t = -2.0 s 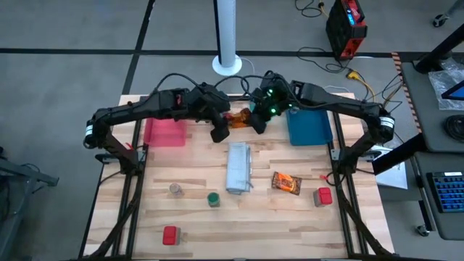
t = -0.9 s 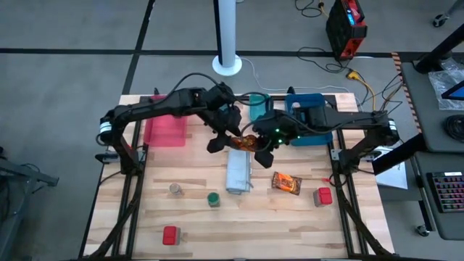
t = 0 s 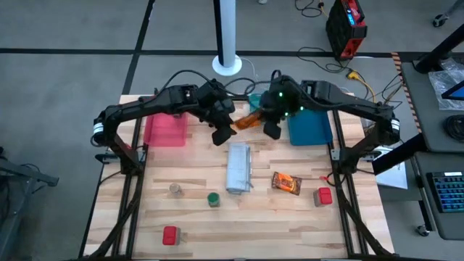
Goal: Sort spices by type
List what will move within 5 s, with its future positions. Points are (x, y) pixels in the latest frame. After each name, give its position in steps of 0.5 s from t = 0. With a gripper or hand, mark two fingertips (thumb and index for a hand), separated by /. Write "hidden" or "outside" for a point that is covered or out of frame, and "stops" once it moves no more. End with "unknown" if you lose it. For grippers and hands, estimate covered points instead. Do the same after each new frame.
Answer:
orange seasoning packet: (248, 121) (256, 102) (257, 102) stops
hand on the right: outside outside outside outside (296, 254)/(296, 241) (294, 250)/(294, 235) (293, 246)/(292, 231) (293, 247)/(292, 232) (293, 249)/(293, 234) stops
robot's left gripper: (233, 124)/(235, 134) (221, 111)/(227, 122) (212, 103)/(217, 115) (204, 96)/(208, 110) (187, 91)/(191, 104) (191, 93)/(195, 105) (192, 93)/(197, 106) (192, 92)/(197, 104) (192, 92)/(197, 104) (193, 90)/(199, 103) (198, 90)/(203, 102)
robot's right gripper: (259, 118)/(259, 118) (264, 103)/(264, 103) (267, 95)/(267, 95) (269, 101)/(269, 101) (265, 98)/(265, 98) stops

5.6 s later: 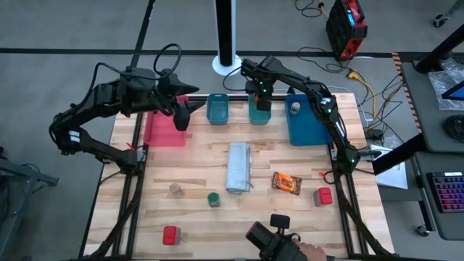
hand on the right: (293, 254)/(293, 239) (294, 252)/(293, 235) (294, 251)/(298, 231) (298, 253)/(304, 236) outside outside outside outside outside outside outside
robot's left gripper: (199, 90)/(205, 102) (199, 90)/(205, 102) (199, 89)/(205, 102) (198, 93)/(204, 104) (182, 127)/(188, 136) (176, 144)/(179, 156) (175, 151)/(177, 163) (169, 165)/(172, 178) (173, 180)/(175, 194) (174, 181)/(176, 195) (176, 184)/(178, 197)
robot's right gripper: (265, 99)/(265, 99) (264, 99)/(264, 99) (265, 99)/(266, 95) (265, 91)/(268, 85) (257, 95)/(259, 91) (262, 108)/(264, 104) (265, 126)/(268, 119) (264, 135)/(268, 127) (264, 133)/(269, 121) (263, 130)/(270, 117) (263, 126)/(271, 114)

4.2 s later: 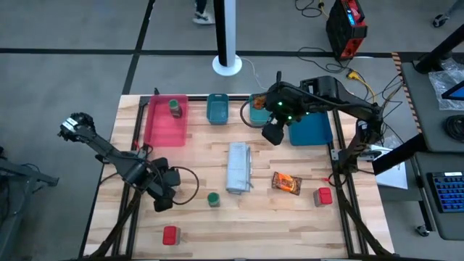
clear-lidded spice jar: (176, 190) (176, 190) (176, 190) (177, 188) (192, 160) (223, 132) (240, 117) (241, 117) (249, 113) (272, 99) (268, 100)
robot's left gripper: (172, 179)/(173, 194) (173, 181)/(175, 195) (176, 185)/(178, 196) (177, 187)/(178, 195) (193, 148)/(194, 157) (227, 123)/(227, 133) (245, 112)/(245, 123) (249, 115)/(249, 125) (248, 109)/(248, 123) (243, 86)/(244, 101) (260, 89)/(261, 103)
robot's right gripper: (263, 131)/(270, 118) (263, 128)/(270, 116) (262, 125)/(270, 113) (262, 123)/(269, 111) (262, 115)/(266, 102) (246, 133)/(248, 115) (242, 132)/(245, 115) (242, 128)/(245, 114) (247, 124)/(249, 114) (270, 101)/(273, 92) (254, 105)/(258, 95)

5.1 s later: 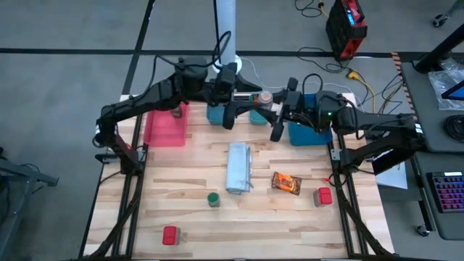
clear-lidded spice jar: (265, 102) (265, 99) (265, 99) (255, 83) (246, 84) (249, 91) hidden hidden hidden hidden hidden
robot's left gripper: (262, 90)/(262, 104) (271, 92)/(271, 105) (272, 95)/(271, 106) (259, 77)/(261, 87) (248, 82)/(250, 92) (251, 85)/(253, 95) (250, 89)/(253, 99) (250, 89)/(252, 100) (248, 87)/(251, 99) (234, 84)/(239, 97) (206, 80)/(213, 92)
robot's right gripper: (254, 105)/(258, 95) (254, 104)/(258, 95) (254, 105)/(258, 94) (260, 104)/(267, 92) (265, 91)/(273, 84) (252, 91)/(265, 85) (242, 94)/(255, 90) (244, 94)/(250, 92) (252, 91)/(258, 89) (282, 85)/(288, 83) (293, 92)/(299, 90)

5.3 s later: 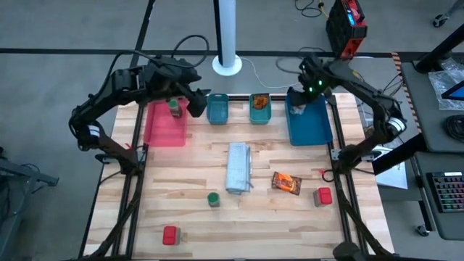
clear-lidded spice jar: (299, 108) (300, 114) (300, 119) (297, 121) stops
robot's left gripper: (202, 79)/(210, 91) (204, 92)/(211, 104) (196, 88)/(203, 98) (197, 90)/(203, 99) (195, 86)/(202, 96) (194, 85)/(202, 96) (194, 107)/(199, 118) (187, 149)/(187, 161) (163, 170)/(163, 182) (167, 195)/(177, 201) (162, 225)/(177, 228)
robot's right gripper: (296, 106)/(302, 104) (301, 119)/(307, 118) (297, 119)/(303, 118) (294, 119)/(300, 118) (293, 122)/(299, 121) (292, 119)/(302, 117) (290, 96)/(298, 95) (284, 94)/(291, 93) (280, 98)/(287, 97) (280, 99)/(288, 96) (278, 103)/(285, 98)

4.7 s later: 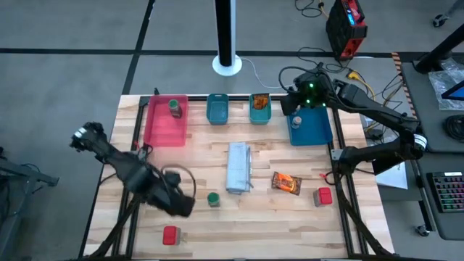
red-lidded spice tin: (172, 236) hidden hidden hidden hidden hidden (204, 147) (200, 103) (209, 98) (209, 100) (212, 101)
robot's left gripper: (167, 208)/(179, 212) (155, 229)/(172, 231) (162, 233)/(178, 236) (165, 232)/(180, 235) (168, 236)/(178, 238) (184, 219)/(194, 224) (206, 141)/(209, 151) (203, 101)/(203, 109) (214, 95)/(214, 102) (211, 99)/(209, 107) (215, 100)/(214, 108)
robot's right gripper: (280, 100)/(287, 96) (278, 104)/(284, 99) (278, 104)/(284, 99) (276, 106)/(282, 102) (276, 106)/(282, 101) (276, 108)/(281, 102) (277, 109)/(282, 103) (278, 108)/(284, 103) (277, 110)/(284, 106) stops

